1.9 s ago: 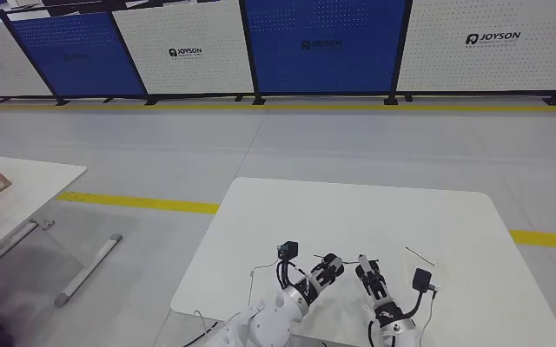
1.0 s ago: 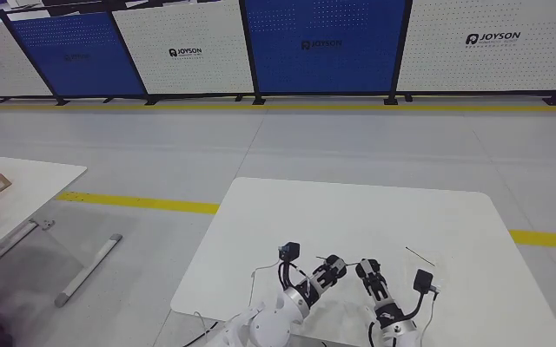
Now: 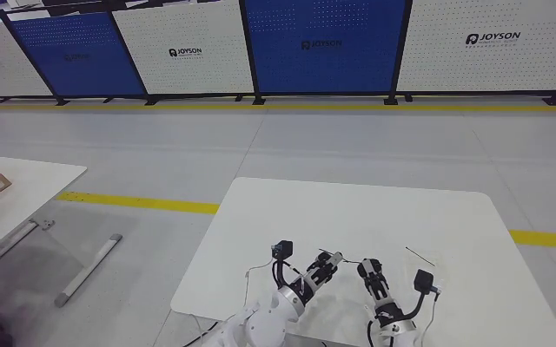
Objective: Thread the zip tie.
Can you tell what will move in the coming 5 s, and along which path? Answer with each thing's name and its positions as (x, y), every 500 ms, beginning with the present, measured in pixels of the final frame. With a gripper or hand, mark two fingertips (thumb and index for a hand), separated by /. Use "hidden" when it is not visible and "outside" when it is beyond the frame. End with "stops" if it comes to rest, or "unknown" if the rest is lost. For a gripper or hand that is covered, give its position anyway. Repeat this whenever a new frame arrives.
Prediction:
black zip tie: (333, 255) (331, 257) (331, 258) (327, 252) (321, 245) (321, 243) (324, 244) (329, 245) (334, 248) (336, 250) (336, 252)
black zip tie: (361, 263) (361, 263) (358, 264) (355, 255) (351, 243) (350, 238) (354, 240) (359, 242) (365, 246) (367, 249) (368, 252)
robot's left gripper: (333, 257)/(343, 252) (339, 255)/(340, 255) (343, 259)/(343, 259) (328, 244)/(328, 244) (328, 242)/(328, 242) (324, 238)/(324, 238) (327, 239)/(327, 239) (333, 242)/(333, 241) (340, 245)/(340, 245) (342, 248)/(342, 248) (345, 252)/(345, 251)
robot's right gripper: (363, 259)/(364, 259) (363, 259)/(363, 260) (359, 260)/(359, 260) (369, 257)/(374, 270) (366, 257)/(382, 268) (355, 260)/(381, 267) (346, 265)/(381, 268) (340, 266)/(375, 267) (338, 260)/(368, 262) (342, 258)/(355, 258) (346, 257)/(354, 256)

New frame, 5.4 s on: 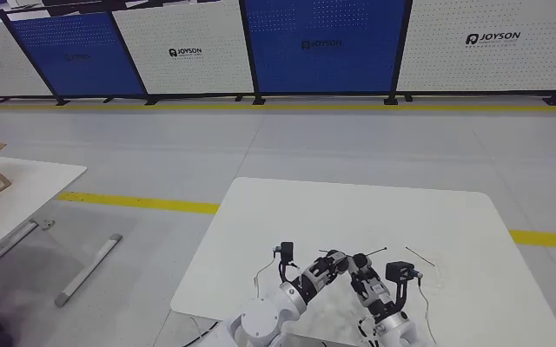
black zip tie: (369, 254) (369, 255) (364, 252) (372, 256) (367, 254) (368, 255) (365, 253) (363, 255) (362, 258) (354, 259) (353, 263)

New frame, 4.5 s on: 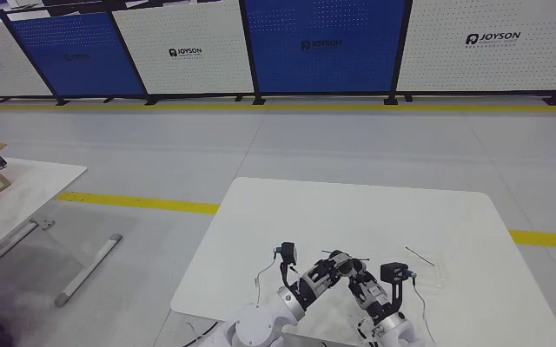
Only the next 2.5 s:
black zip tie: (340, 254) (340, 258) (340, 259) (330, 247) (321, 244) (310, 239)
black zip tie: (354, 259) (353, 263) (352, 264) (347, 255) (336, 253) (325, 248)
robot's left gripper: (349, 252)/(349, 252) (350, 256)/(350, 256) (349, 257)/(349, 257) (332, 242)/(332, 242) (331, 243)/(331, 243) (320, 239)/(320, 238)
robot's right gripper: (346, 261)/(346, 261) (344, 260)/(345, 260) (343, 260)/(343, 260) (366, 263)/(389, 261) (380, 263)/(403, 263) (433, 253)/(439, 263)

